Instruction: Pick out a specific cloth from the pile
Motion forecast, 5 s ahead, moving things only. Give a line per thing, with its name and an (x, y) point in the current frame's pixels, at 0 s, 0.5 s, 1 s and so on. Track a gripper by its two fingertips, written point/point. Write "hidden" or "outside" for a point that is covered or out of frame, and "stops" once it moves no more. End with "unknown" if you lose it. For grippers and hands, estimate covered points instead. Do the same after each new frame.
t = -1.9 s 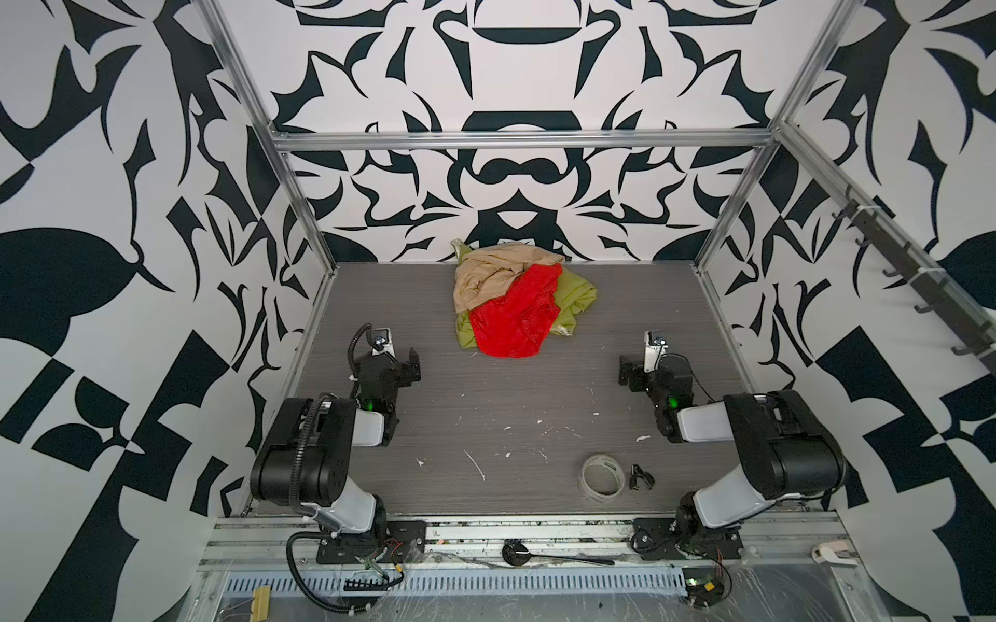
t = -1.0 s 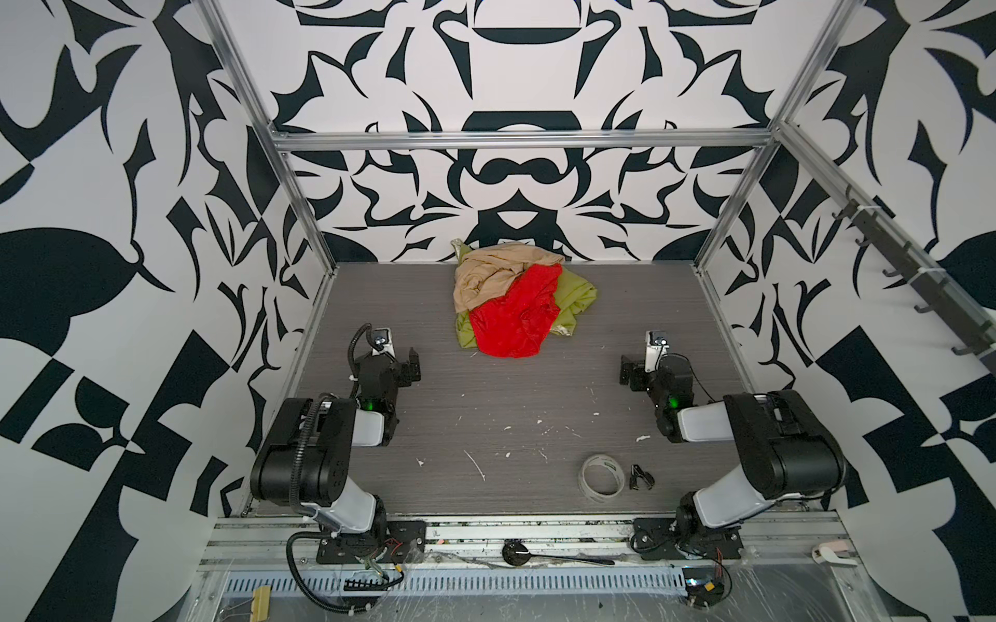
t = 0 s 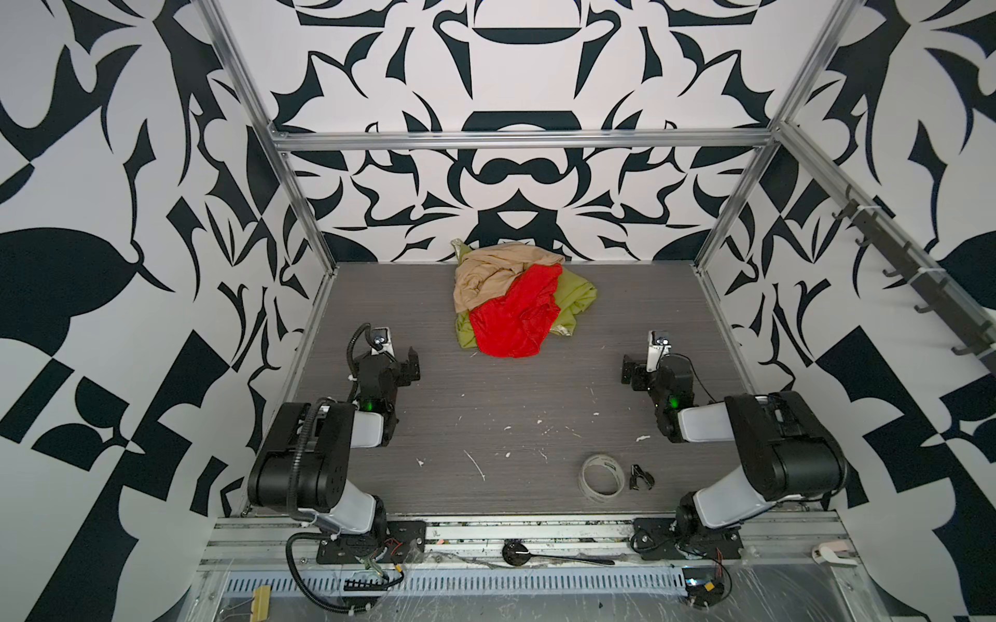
tan cloth: (498, 274) (498, 274) (498, 274) (498, 274) (498, 274) (495, 276) (491, 280) (484, 286) (477, 290) stops
olive green cloth: (528, 300) (528, 300) (528, 300) (528, 300) (525, 300) (521, 303) (516, 306) (510, 310) stops
robot's left gripper: (370, 353)/(409, 349) (364, 314)/(406, 308) (407, 287)/(443, 279) (444, 285)/(476, 280) (460, 260)/(488, 255) (472, 274)/(498, 269) (464, 294)/(490, 290) (453, 310)/(480, 304) (448, 310)/(477, 303) (445, 294)/(475, 288) (454, 308)/(483, 302)
robot's right gripper: (626, 357)/(665, 357) (636, 314)/(679, 318) (618, 302)/(650, 314) (582, 303)/(608, 319) (552, 286)/(577, 303) (539, 288)/(564, 303) (530, 288)/(554, 300) (520, 292)/(543, 302) (519, 294)/(542, 303) (531, 283)/(550, 289) (526, 296)/(543, 302)

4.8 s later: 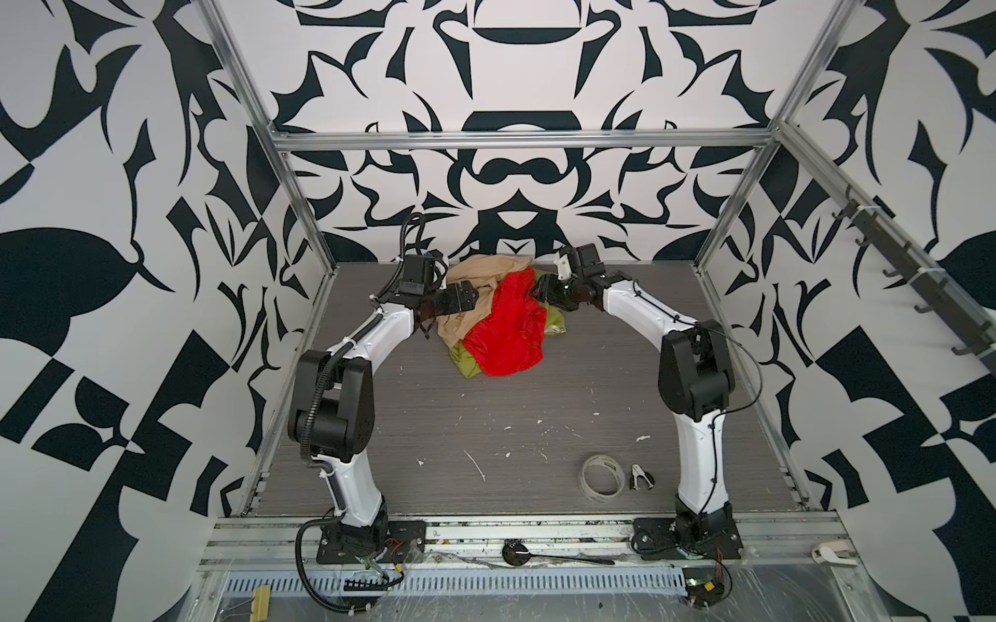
red cloth: (507, 330) (507, 330) (507, 330) (507, 330) (507, 330) (507, 329) (507, 327) (508, 325) (509, 320) (512, 313) (517, 301)
robot's right gripper: (529, 293)/(546, 299) (523, 304)/(538, 309) (524, 307)/(534, 311) (526, 306)/(531, 308) (530, 303)/(531, 304) (533, 301)/(535, 302) (533, 292)/(535, 293) (532, 289)/(534, 289) (530, 270)/(532, 270) (526, 254)/(528, 254) (526, 235)/(528, 235)

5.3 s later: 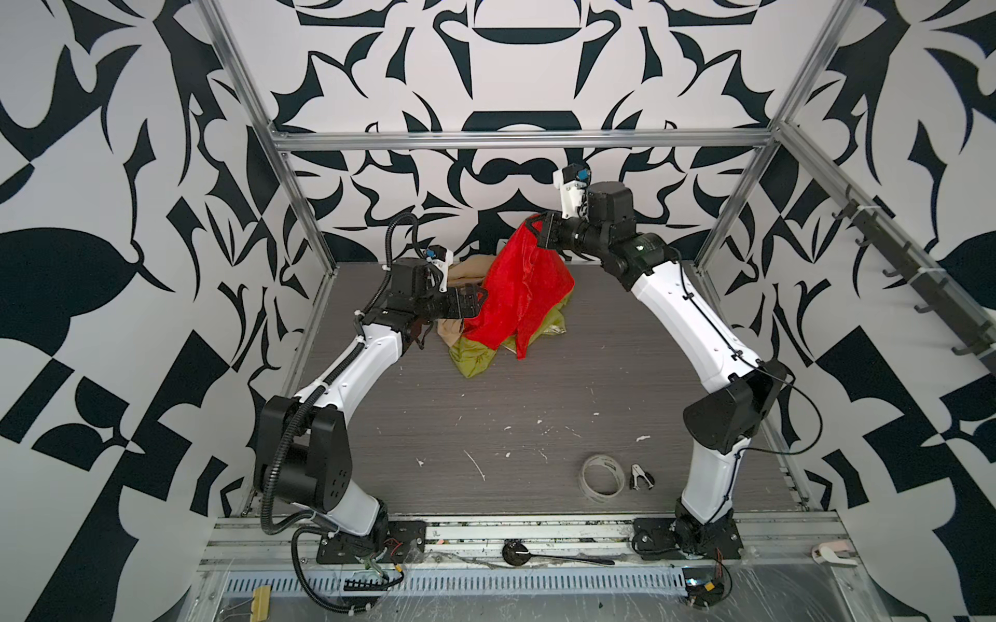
red cloth: (520, 291) (524, 283) (528, 277) (523, 287) (519, 292) (520, 292) (521, 294) (523, 295) (520, 303) (513, 305) (505, 309)
robot's left gripper: (453, 293)/(486, 293) (457, 284)/(489, 288) (458, 272)/(491, 281) (471, 257)/(499, 275) (492, 252)/(517, 274) (513, 254)/(533, 273) (523, 259)/(529, 265) (524, 262)/(525, 263) (521, 264)/(522, 265) (519, 255)/(520, 256) (509, 254)/(510, 254)
robot's right gripper: (525, 222)/(527, 222) (526, 208)/(528, 208) (529, 187)/(531, 186) (520, 199)/(522, 198) (519, 199)/(520, 198) (518, 197)/(519, 196) (514, 203)/(515, 202) (536, 209)/(537, 208) (560, 232)/(561, 232) (556, 250)/(566, 257) (586, 264)/(605, 267)

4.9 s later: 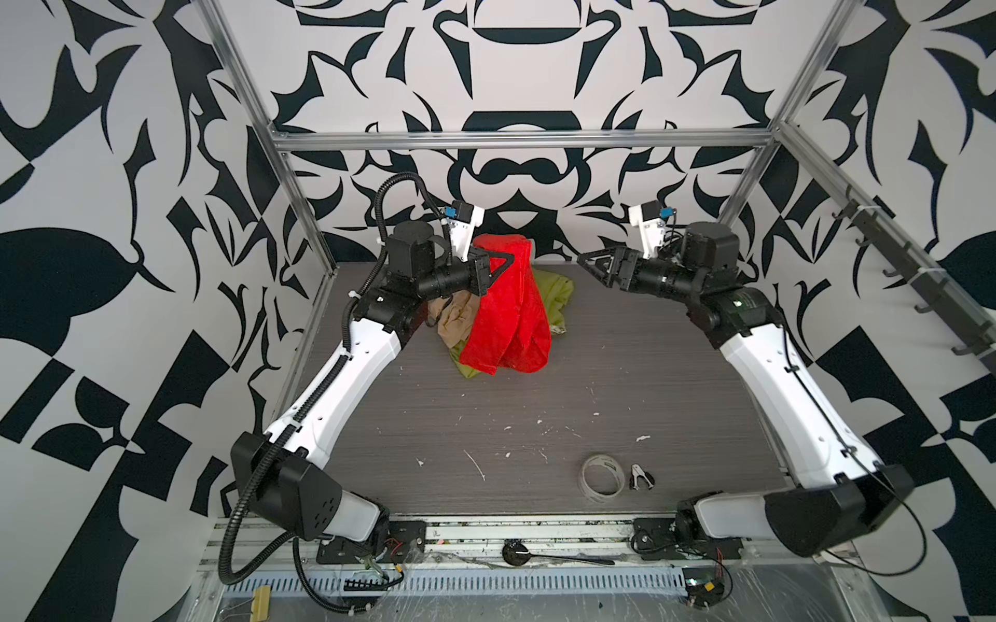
red cloth: (506, 308) (503, 313) (511, 333) (539, 367) (558, 364) (550, 381) (525, 404) (520, 411) (526, 411) (534, 412) (542, 414)
robot's left gripper: (511, 257)/(513, 258) (503, 245)/(505, 245) (517, 259)/(518, 260) (552, 289)/(552, 290) (594, 284)/(594, 285) (564, 333)/(565, 334) (528, 361)/(529, 363) (530, 363)/(531, 364) (542, 358)/(543, 359) (565, 369)/(566, 369) (584, 369)/(585, 370)
robot's right gripper: (580, 258)/(596, 262) (595, 281)/(618, 281) (602, 284)/(628, 282) (636, 282)/(666, 278) (655, 288)/(688, 288) (649, 288)/(682, 289) (634, 292)/(663, 294) (627, 296)/(654, 299) (625, 308)/(660, 310) (631, 320)/(674, 323) (638, 325)/(683, 328)

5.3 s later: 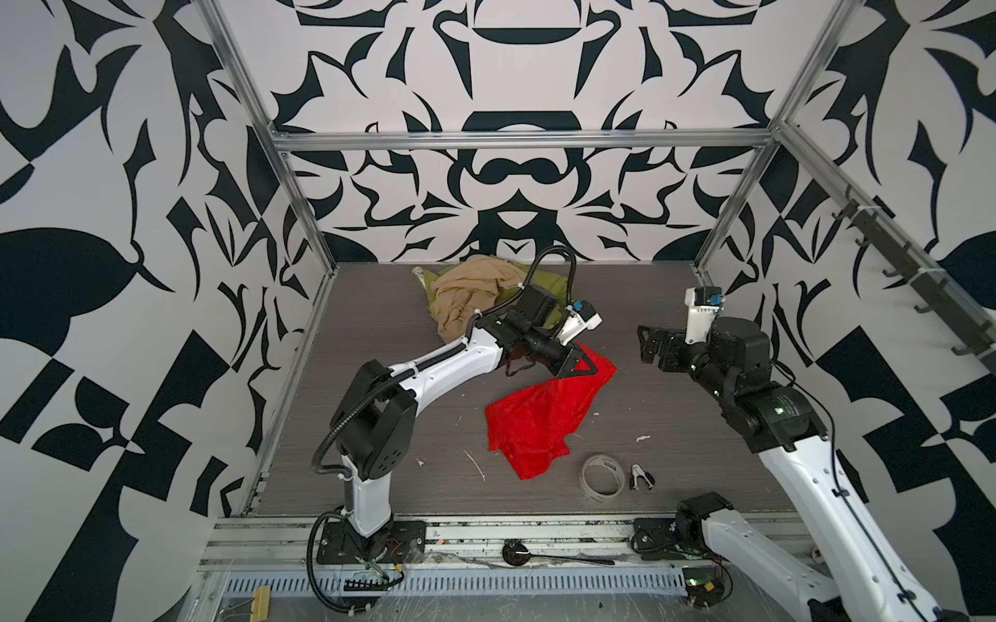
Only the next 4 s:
robot's left gripper: (595, 370)/(596, 371) (601, 380)/(602, 381) (603, 376)/(612, 384) (594, 362)/(617, 383) (595, 356)/(615, 376) (599, 382)/(617, 396) (593, 383)/(611, 394) (592, 374)/(611, 385) (520, 346)/(555, 365)
robot's right gripper: (640, 328)/(685, 331) (647, 336)/(692, 340) (652, 337)/(699, 341) (652, 337)/(699, 341) (644, 335)/(690, 338) (641, 339)/(684, 344) (639, 348)/(681, 352) (638, 376)/(679, 379) (624, 377)/(664, 373)

